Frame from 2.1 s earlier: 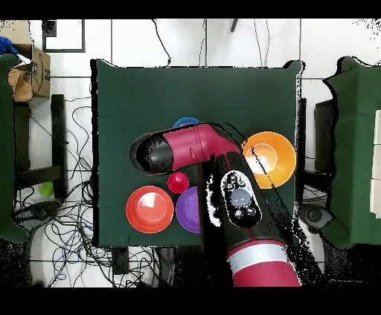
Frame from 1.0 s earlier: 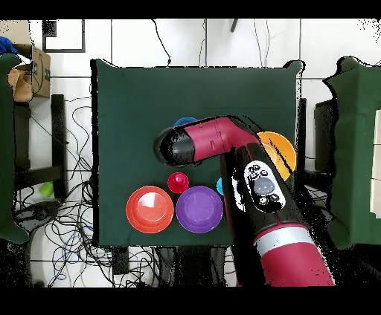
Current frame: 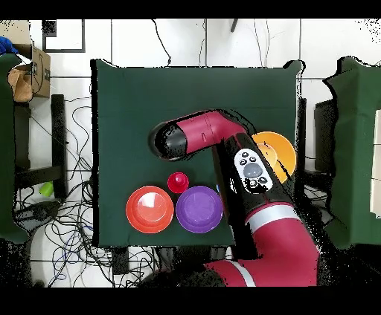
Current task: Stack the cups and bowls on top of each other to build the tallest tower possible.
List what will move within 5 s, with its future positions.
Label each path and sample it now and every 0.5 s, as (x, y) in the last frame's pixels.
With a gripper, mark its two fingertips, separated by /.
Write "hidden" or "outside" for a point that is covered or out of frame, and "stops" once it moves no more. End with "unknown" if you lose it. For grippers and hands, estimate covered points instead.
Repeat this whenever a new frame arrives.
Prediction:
gripper: (177, 135)/(177, 135) (176, 139)/(176, 139) (177, 143)/(177, 143) (178, 143)/(178, 143) (178, 141)/(178, 141) (179, 139)/(179, 139) (179, 139)/(179, 139) (178, 139)/(178, 139) (174, 141)/(186, 138) (177, 142)/(188, 139) (169, 150)/(181, 147)

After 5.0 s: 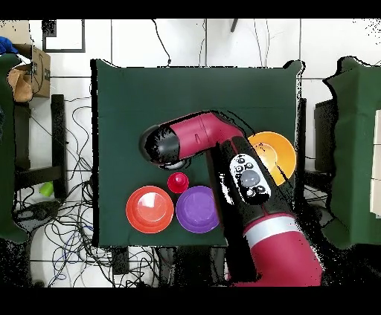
gripper: (169, 150)/(181, 147) (163, 150)/(175, 147) (162, 154)/(174, 151) (159, 162)/(171, 159) (150, 178)/(161, 174) (144, 186)/(155, 182) (128, 191)/(139, 186) (121, 199)/(131, 193) (124, 199)/(134, 194) (126, 197)/(136, 192) (123, 207)/(133, 203)

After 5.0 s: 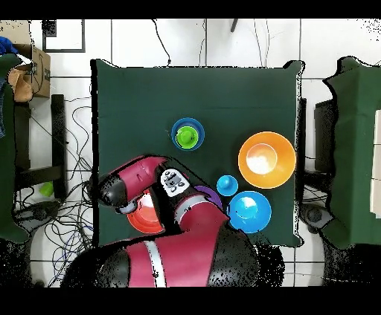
gripper: (126, 203)/(136, 198) (107, 222)/(118, 221) (108, 223)/(119, 223) (123, 212)/(134, 213) (129, 212)/(140, 213) (130, 210)/(140, 211) (129, 210)/(140, 210) (129, 206)/(140, 206) (128, 204)/(139, 205) (125, 208)/(136, 208) (122, 211)/(133, 211)

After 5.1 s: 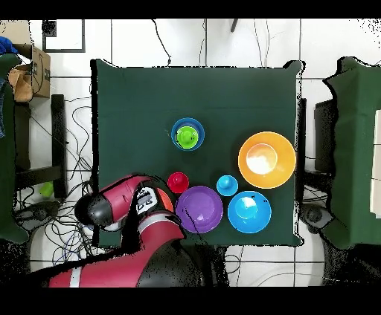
red-orange bowl: (150, 209) (150, 209) hidden (148, 209) (148, 209) (148, 209) (147, 207) (147, 206) (142, 198) (138, 188) (133, 188)
gripper: (122, 211)/(133, 210) (122, 206)/(133, 206) (122, 205)/(133, 205) (123, 206)/(133, 205) (123, 202)/(133, 202) (123, 201)/(133, 200) (128, 199)/(129, 199) (127, 198)/(128, 198) (121, 195)/(121, 195) (117, 191)/(117, 191) (109, 193)/(109, 193)

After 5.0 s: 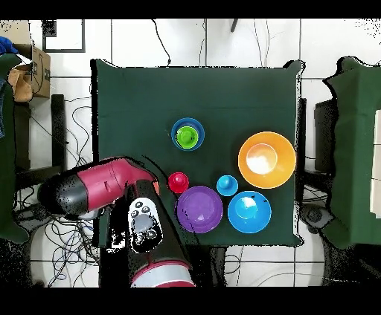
red-orange bowl: (133, 188) (132, 186) (143, 175) (148, 164) (152, 153) (166, 141) (178, 134) (181, 131) (188, 129) (194, 127) (194, 127)
gripper: (109, 193)/(109, 193) (109, 185)/(109, 185) (119, 169)/(119, 169) (126, 156)/(126, 156) (128, 147)/(128, 147) (140, 138)/(140, 138) (150, 131)/(150, 131) (153, 129)/(153, 129) (160, 129)/(160, 129) (166, 129)/(166, 129) (166, 129)/(166, 129)

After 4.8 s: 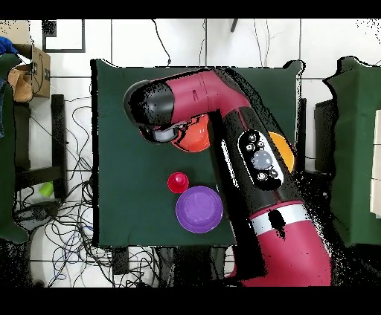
red-orange bowl: (194, 127) (195, 127) (203, 129) (204, 130) (201, 131) (200, 131) (199, 132) (198, 134) (197, 137) (196, 138) (188, 137)
gripper: (166, 129)/(166, 129) (167, 129)/(167, 129) (176, 130)/(176, 130) (178, 130)/(178, 130) (173, 132)/(173, 132) (173, 132)/(173, 132) (173, 132)/(173, 132) (172, 136)/(172, 136) (172, 139)/(172, 139) (172, 137)/(172, 137) (165, 136)/(165, 136)

